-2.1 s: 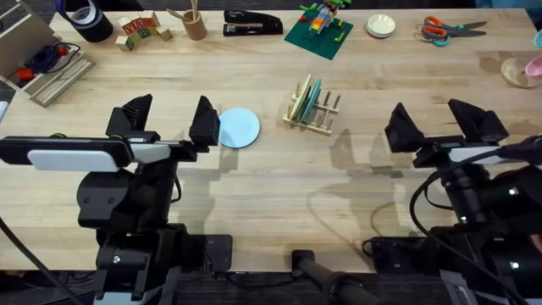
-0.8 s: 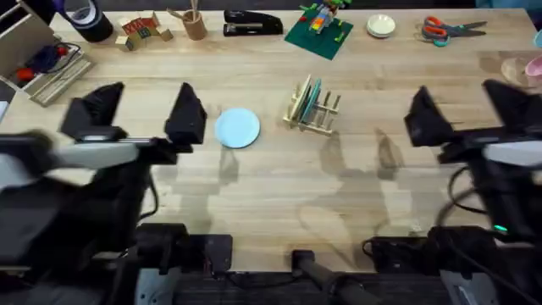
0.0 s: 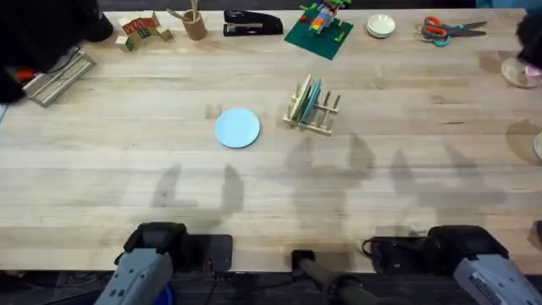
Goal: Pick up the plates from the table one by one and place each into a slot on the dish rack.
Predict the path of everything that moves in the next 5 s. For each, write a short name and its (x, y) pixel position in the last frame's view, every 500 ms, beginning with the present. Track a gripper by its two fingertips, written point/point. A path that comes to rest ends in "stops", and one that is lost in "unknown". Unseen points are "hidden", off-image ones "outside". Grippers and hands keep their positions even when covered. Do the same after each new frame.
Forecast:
left gripper: outside outside outside outside outside outside outside outside (194, 57)/(199, 54) (196, 73)/(201, 69) (214, 106)/(219, 101)

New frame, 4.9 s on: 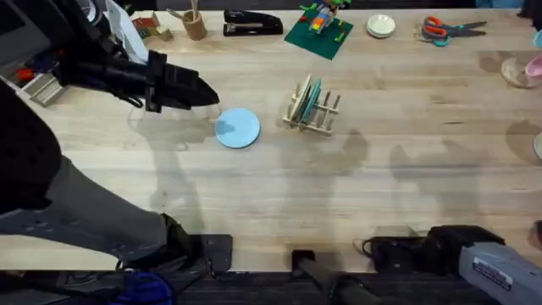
left gripper: (213, 104)/(218, 100) (215, 111)/(220, 106) (216, 118)/(222, 112) (220, 126)/(225, 122) (223, 127)/(226, 124) stops
right gripper: outside outside outside outside outside outside outside outside (353, 42)/(407, 47) (293, 62)/(344, 63) (249, 87)/(299, 93)

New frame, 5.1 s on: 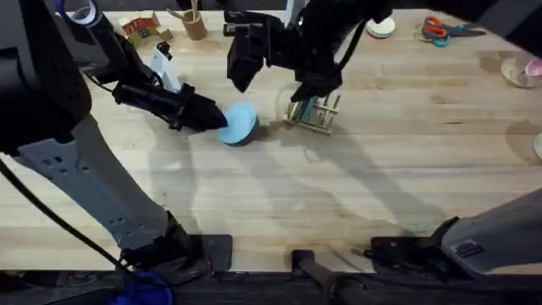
light blue plate: (236, 123) (236, 123) (236, 123) (236, 123) (236, 123) (236, 123) (234, 121) (229, 121) (234, 118) (252, 102) (280, 77)
left gripper: (224, 127)/(227, 125) (224, 127)/(227, 125) (224, 127)/(227, 125) (224, 127)/(228, 125) (224, 127)/(228, 125) (224, 127)/(228, 125) (223, 127)/(227, 123) (220, 127)/(225, 121) (211, 118)/(212, 105) (194, 105)/(188, 85) (177, 105)/(172, 93)
right gripper: (242, 91)/(292, 100) (237, 97)/(286, 114) (231, 109)/(277, 122) (223, 118)/(267, 127) (216, 117)/(259, 126) (220, 119)/(255, 128) (229, 119)/(248, 124) (231, 118)/(240, 121) (235, 116)/(244, 117) (253, 98)/(262, 98) (279, 72)/(288, 72)

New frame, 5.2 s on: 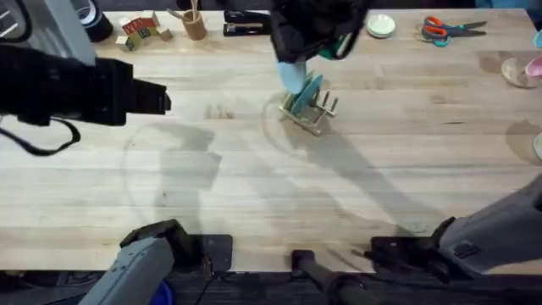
light blue plate: (290, 67) (326, 50) (341, 47) (343, 49) (346, 48) (358, 52) (359, 56) (358, 60) (356, 61) (355, 63) (349, 69)
left gripper: (170, 105)/(165, 97) (183, 113)/(182, 108) (192, 116)/(194, 112) stops
right gripper: (290, 62)/(299, 61) (321, 52)/(332, 49) (335, 52)/(347, 49) (336, 54)/(348, 51) (347, 46)/(358, 48) (361, 47)/(370, 54) (362, 52)/(370, 60) (360, 56)/(367, 64) (358, 57)/(365, 65) (356, 58)/(363, 66) (350, 63)/(357, 71)

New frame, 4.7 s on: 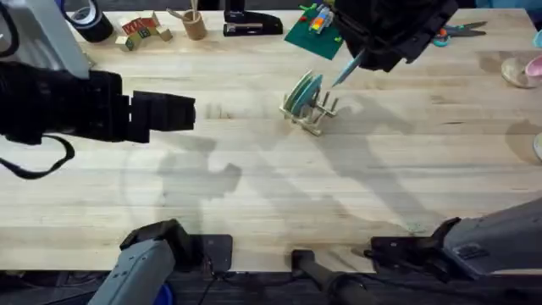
light blue plate: (354, 64) (346, 73) (337, 82) (330, 84) (326, 87) (319, 92) (316, 94) (312, 98) stops
right gripper: (355, 58)/(362, 66) (347, 66)/(354, 74) (340, 73)/(346, 81) (330, 77)/(337, 86) (327, 79)/(333, 88) (321, 82)/(328, 91) (318, 82)/(325, 92) (314, 85)/(322, 97) (311, 88)/(320, 100) (309, 91)/(317, 102) (311, 86)/(320, 97)

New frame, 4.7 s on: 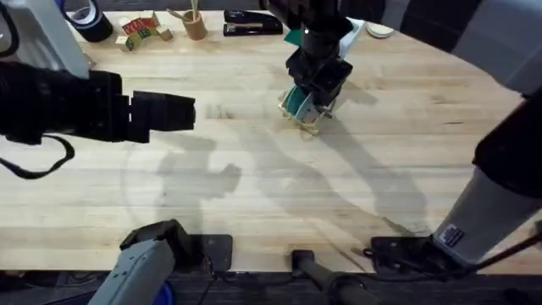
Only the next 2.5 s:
right gripper: (307, 92)/(316, 103) (313, 81)/(323, 93) (319, 70)/(331, 83) (338, 68)/(349, 79) (377, 79)/(385, 82) (416, 89)/(420, 86)

